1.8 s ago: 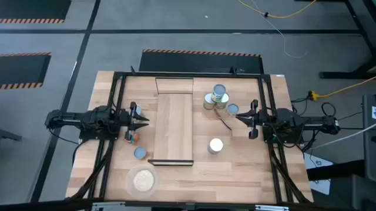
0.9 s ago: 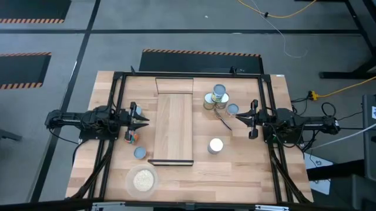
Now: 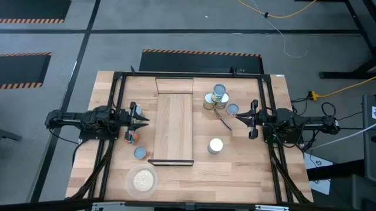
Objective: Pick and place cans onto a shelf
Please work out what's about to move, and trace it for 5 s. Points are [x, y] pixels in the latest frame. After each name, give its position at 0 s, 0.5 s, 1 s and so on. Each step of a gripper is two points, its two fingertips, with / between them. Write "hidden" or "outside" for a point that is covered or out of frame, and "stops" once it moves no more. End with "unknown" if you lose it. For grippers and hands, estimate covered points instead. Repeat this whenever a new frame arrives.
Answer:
robot's left gripper: [149, 121]/[149, 124] [148, 110]/[148, 113] [145, 102]/[147, 108] [146, 94]/[149, 100] [150, 95]/[154, 100] [143, 106]/[147, 109] [139, 107]/[143, 110] [139, 111]/[144, 114] [139, 112]/[142, 114] [141, 113]/[141, 113] [143, 114]/[143, 114]

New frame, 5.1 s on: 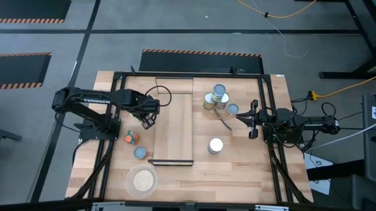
green can with silver lid: [141, 111] [157, 130] [161, 146] stops
robot's left gripper: [145, 114]/[145, 114] [154, 129]/[154, 129] [159, 148]/[159, 148] [161, 150]/[161, 150] [162, 150]/[162, 151] [164, 148]/[165, 152] [164, 143]/[164, 147] [145, 120]/[145, 124] [144, 124]/[144, 127] stops
robot's right gripper: [236, 117]/[236, 115] [236, 117]/[236, 115] [236, 117]/[236, 115] [236, 117]/[236, 115] [236, 117]/[236, 115] [236, 117]/[236, 115] [236, 118]/[236, 113] [242, 113]/[242, 107] [232, 94]/[234, 89] [216, 99]/[217, 93] [216, 99]/[218, 93]

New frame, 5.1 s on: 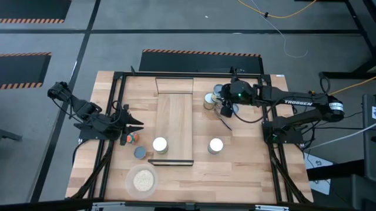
patterned can with blue lid: [219, 93] [219, 93] [219, 94] [219, 94] [218, 93] [214, 87] [193, 83] [184, 92] [184, 96] stops
robot's right gripper: [217, 99]/[219, 93] [216, 98]/[218, 93] [216, 98]/[217, 95] [217, 97]/[217, 96] [217, 97]/[217, 96] [212, 89]/[212, 88] [191, 87]/[191, 86] [181, 95]/[182, 94] stops

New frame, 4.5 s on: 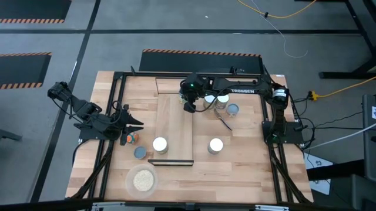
green can with silver lid: [210, 101] [210, 101] [210, 101] [210, 101] hidden hidden hidden hidden hidden hidden [195, 116]
robot's right gripper: [182, 97]/[182, 97] [182, 97]/[182, 97] [182, 99]/[182, 95] [192, 99]/[192, 95] [203, 104]/[203, 100] [207, 102]/[208, 98] [207, 106]/[208, 102] [207, 106]/[208, 102] [207, 103]/[208, 103] [207, 101]/[207, 101] [197, 116]/[197, 116]

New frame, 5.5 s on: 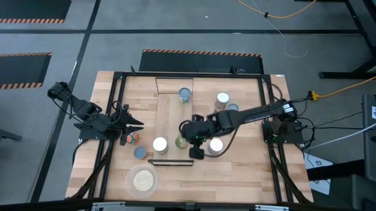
robot's left gripper: [144, 124]/[144, 128] [144, 124]/[144, 128] [144, 124]/[144, 128] [144, 124]/[144, 128] [144, 124]/[144, 128] [144, 124]/[144, 128] [144, 124]/[144, 128] [145, 125]/[145, 128] [148, 126]/[148, 128] [142, 130]/[143, 132] [137, 132]/[138, 135]
robot's right gripper: [187, 141]/[187, 141] [183, 146]/[183, 146] [183, 147]/[183, 146] [182, 148]/[182, 145] [182, 148]/[182, 145] [182, 147]/[182, 145] [188, 147]/[188, 145] [196, 141]/[196, 139] stops

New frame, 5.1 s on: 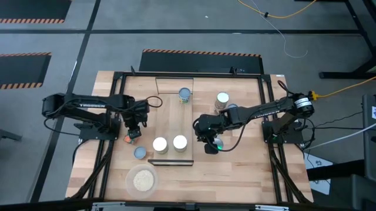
orange and teal can: [132, 138] [129, 139] [122, 143] [117, 147] [116, 150] [116, 154] [115, 160] [114, 168] [113, 176] hidden hidden
robot's left gripper: [137, 133]/[137, 135] [134, 136]/[134, 138] [127, 139]/[127, 142] [122, 143]/[122, 145] [121, 145]/[121, 148] [136, 140]/[136, 143] [131, 145]/[134, 148] [133, 161]/[132, 165] [123, 174]/[122, 178] [115, 177]/[113, 182] [106, 180]/[104, 185]
robot's right gripper: [198, 141]/[198, 139] [198, 141]/[197, 139] [198, 143]/[198, 141] [199, 145]/[198, 143] [199, 145]/[198, 143] [199, 145]/[198, 143] [199, 145]/[198, 143] [200, 148]/[199, 146] stops

